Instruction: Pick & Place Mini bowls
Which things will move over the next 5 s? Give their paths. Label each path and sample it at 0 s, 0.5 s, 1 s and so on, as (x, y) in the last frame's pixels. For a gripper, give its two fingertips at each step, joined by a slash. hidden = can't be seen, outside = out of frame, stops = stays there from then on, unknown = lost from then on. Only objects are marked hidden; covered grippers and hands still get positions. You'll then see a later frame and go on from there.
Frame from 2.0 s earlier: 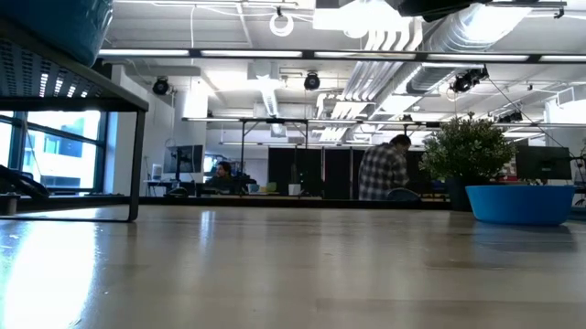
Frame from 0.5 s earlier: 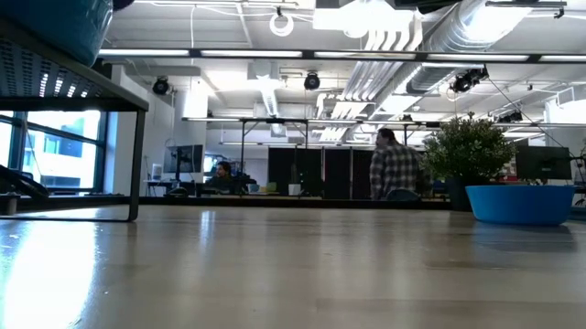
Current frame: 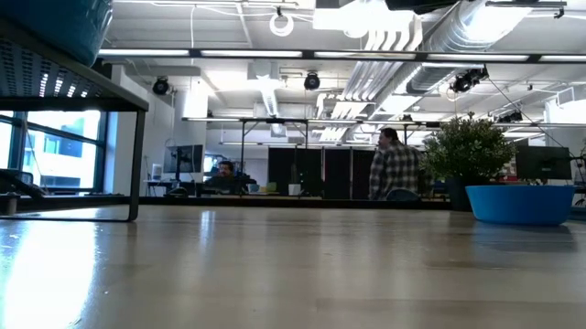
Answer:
small purple bowl: hidden (251, 35) (181, 69) (124, 53) (125, 22) hidden hidden hidden hidden hidden hidden
robot's left gripper: outside (258, 36)/(258, 36) (170, 64)/(170, 64) (101, 39)/(101, 39) outside outside outside outside outside outside outside
robot's right gripper: (390, 5)/(390, 5) (360, 40)/(360, 40) (357, 56)/(357, 56) stops

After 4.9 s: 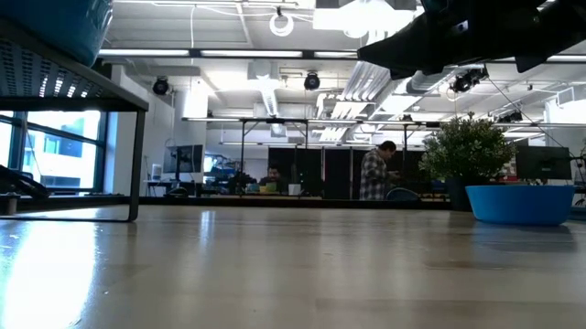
small blue bowl: (520, 205) (520, 205) (520, 205) (520, 205) (520, 205) (520, 205) (520, 205) (520, 205) (474, 184) (398, 149) (314, 164)
robot's left gripper: outside outside outside outside outside (247, 23)/(247, 23) (242, 22)/(242, 22) (237, 31)/(237, 31) (236, 35)/(236, 35) (236, 36)/(236, 35) (235, 42)/(235, 42)
robot's right gripper: (358, 53)/(358, 53) (358, 53)/(358, 53) (358, 52)/(358, 52) (358, 52)/(358, 52) (358, 61)/(358, 61) (409, 97)/(409, 97) (510, 141)/(509, 140) (532, 171)/(528, 162) (523, 224)/(521, 218) (412, 166)/(412, 166) (304, 175)/(304, 175)

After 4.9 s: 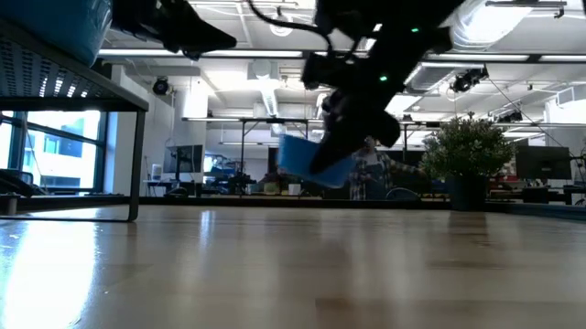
small blue bowl: (316, 161) (300, 186) (301, 199) (301, 200) (299, 200) (287, 200) (286, 200) (286, 200) (283, 200) (273, 200) (269, 173)
robot's left gripper: (235, 41)/(235, 41) (233, 46)/(233, 46) (233, 49)/(233, 49) (241, 63)/(241, 63) (254, 87)/(254, 87) (266, 100)/(264, 99) (280, 142)/(274, 143) (278, 179)/(273, 184) (273, 182)/(268, 187) (268, 199)/(264, 204) (262, 197)/(261, 197)
robot's right gripper: (314, 172)/(314, 172) (287, 188)/(287, 186) (304, 170)/(303, 166) (364, 159)/(364, 159) (344, 187)/(344, 187) (326, 178)/(326, 178) stops

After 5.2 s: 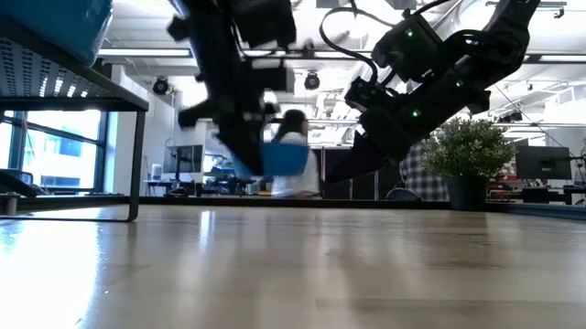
small blue bowl: (269, 159) (223, 61) (196, 2) hidden hidden hidden hidden hidden hidden hidden hidden
large glossy teal bowl: (53, 22) (46, 20) stops
robot's left gripper: (260, 177)/(260, 177) (209, 84)/(209, 84) outside outside outside outside outside outside outside outside outside

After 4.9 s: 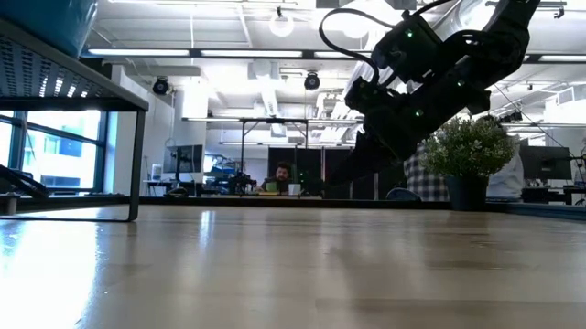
robot's left gripper: outside outside outside outside (203, 39)/(203, 39) (180, 46)/(180, 46) (160, 51)/(160, 51) (162, 82)/(162, 82) (162, 101)/(162, 101) stops
robot's right gripper: (329, 183)/(329, 183) (329, 183)/(329, 183) (317, 164)/(317, 164) (310, 139)/(310, 139) (382, 112)/(382, 112) (417, 112)/(417, 112) (437, 98)/(437, 98) (447, 81)/(447, 81) (447, 92)/(447, 92) (446, 94)/(446, 94) (444, 106)/(444, 106)

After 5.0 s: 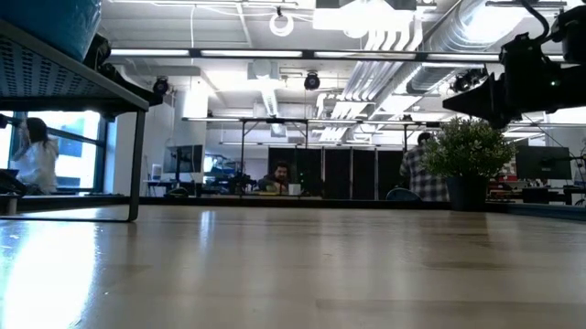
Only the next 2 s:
robot's right gripper: (444, 106)/(444, 106) (442, 117)/(442, 117) stops

